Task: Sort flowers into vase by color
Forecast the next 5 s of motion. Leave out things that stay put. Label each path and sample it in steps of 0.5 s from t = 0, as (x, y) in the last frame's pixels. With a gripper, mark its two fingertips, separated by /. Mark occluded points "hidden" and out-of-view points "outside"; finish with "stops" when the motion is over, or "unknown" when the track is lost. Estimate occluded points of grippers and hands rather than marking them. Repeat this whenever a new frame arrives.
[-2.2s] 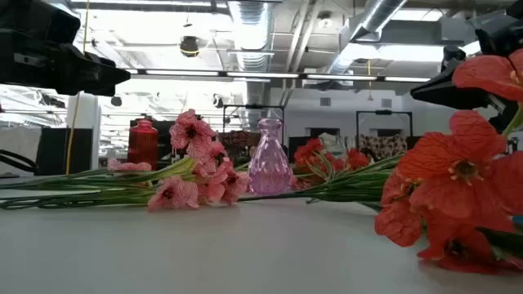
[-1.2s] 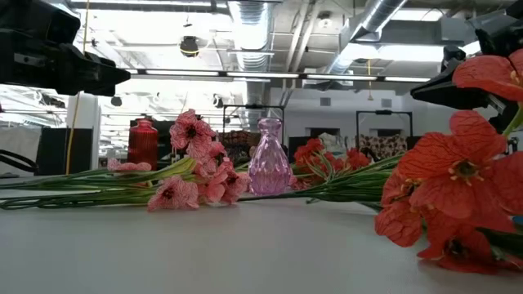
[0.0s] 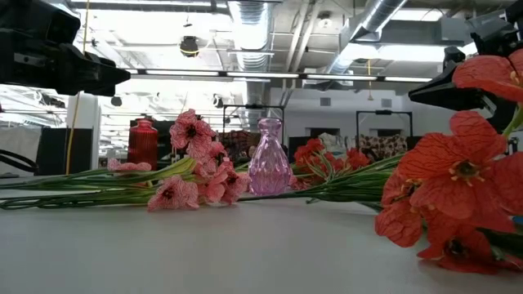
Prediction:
robot's right gripper: (410, 98)/(408, 95) (410, 97)/(408, 94) (417, 89)/(415, 93) (414, 87)/(413, 92) (413, 40)/(406, 64) outside/(417, 9) outside/(398, 27) (428, 69)/(452, 79) (480, 113)/(508, 108) (503, 168)/outside (509, 202)/outside

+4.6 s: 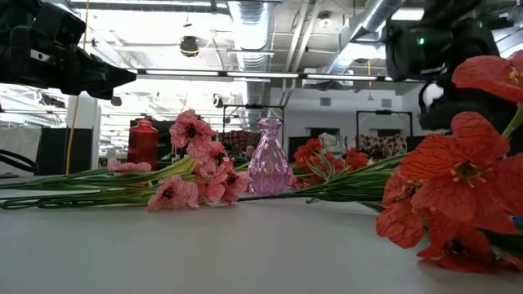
blue flower bunch: hidden hidden hidden hidden (425, 91) (417, 18) hidden hidden hidden hidden hidden
robot's right gripper: (501, 179)/outside (506, 205)/outside (512, 204)/(521, 202) (489, 185)/(493, 184) (433, 101)/(436, 102) (417, 8)/(418, 12) outside outside outside outside outside

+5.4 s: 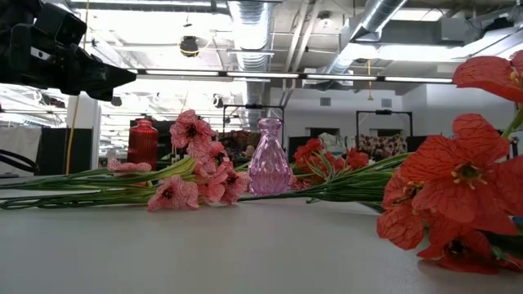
blue flower bunch: hidden hidden hidden (513, 29) (516, 13) stops
robot's left gripper: (133, 79)/(133, 79) (133, 79)/(133, 79) (133, 79)/(133, 79) (133, 79)/(133, 79) (134, 73)/(134, 73) (135, 44)/(135, 43) (137, 45)/(122, 28) (120, 75)/(94, 55) (93, 123)/(60, 103) (113, 170)/(88, 162) (129, 207)/(110, 208)
robot's right gripper: outside outside outside outside outside outside (388, 11)/(398, 22) (354, 11)/(364, 23) (341, 36)/(352, 43) (337, 45)/(347, 52) (336, 47)/(347, 54)

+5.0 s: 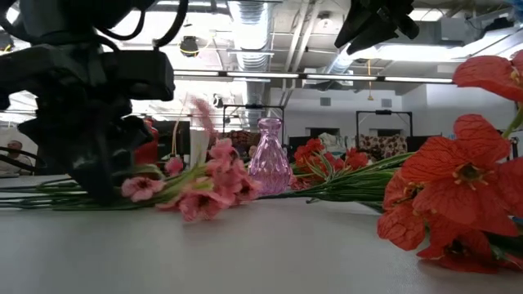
pink flower bunch: (162, 185) (162, 129) (162, 74) (162, 39) (164, 33) (165, 27) (167, 28) (169, 34) (172, 40) (165, 51) (152, 53)
robot's left gripper: (129, 207)/(110, 208) (120, 206)/(117, 206) (134, 135)/(133, 135) outside outside outside (178, 15)/(178, 15) (177, 32)/(177, 32) (174, 40)/(175, 39) (161, 42)/(167, 40) (140, 48)/(145, 45)

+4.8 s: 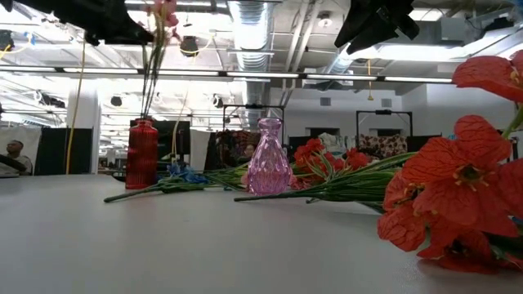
pink flower bunch: (156, 51) (145, 55) (147, 56) (150, 58) (151, 63) stops
blue flower bunch: (178, 181) (178, 181) (178, 181) (178, 181) (178, 181) (178, 181) (178, 181) (176, 181) (172, 181) (176, 153) (185, 107)
pink flower bunch: (266, 178) (266, 178) (266, 178) (266, 178) (266, 178) (266, 178) (266, 178) (265, 178) (264, 177) (273, 174) (290, 170)
robot's left gripper: (147, 43)/(153, 41) (134, 62)/(138, 60) (133, 70)/(136, 65) (121, 79)/(121, 69) (117, 89)/(115, 78) (121, 116)/(122, 106) (137, 149)/(145, 143) (158, 175)/(170, 172) (156, 192)/(167, 191) (168, 172)/(169, 171) (166, 114)/(167, 112)

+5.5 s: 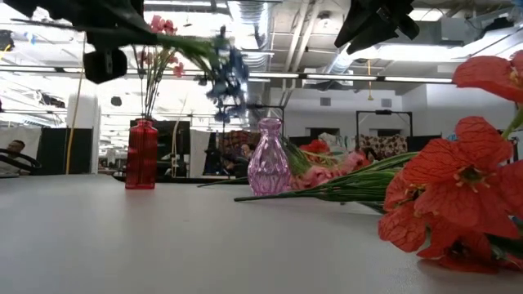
blue flower bunch: (195, 61) (208, 20) (225, 6) hidden (215, 8) (241, 12) (266, 16) hidden hidden hidden (503, 20)
pink flower bunch: (307, 167) (305, 171) (278, 174) stops
robot's left gripper: (155, 40)/(155, 37) outside outside outside outside outside outside outside (289, 13)/outside stops
robot's right gripper: (336, 47)/(347, 54) (336, 46)/(347, 54) (332, 42)/(342, 50) outside/(310, 11) outside outside outside outside outside outside outside

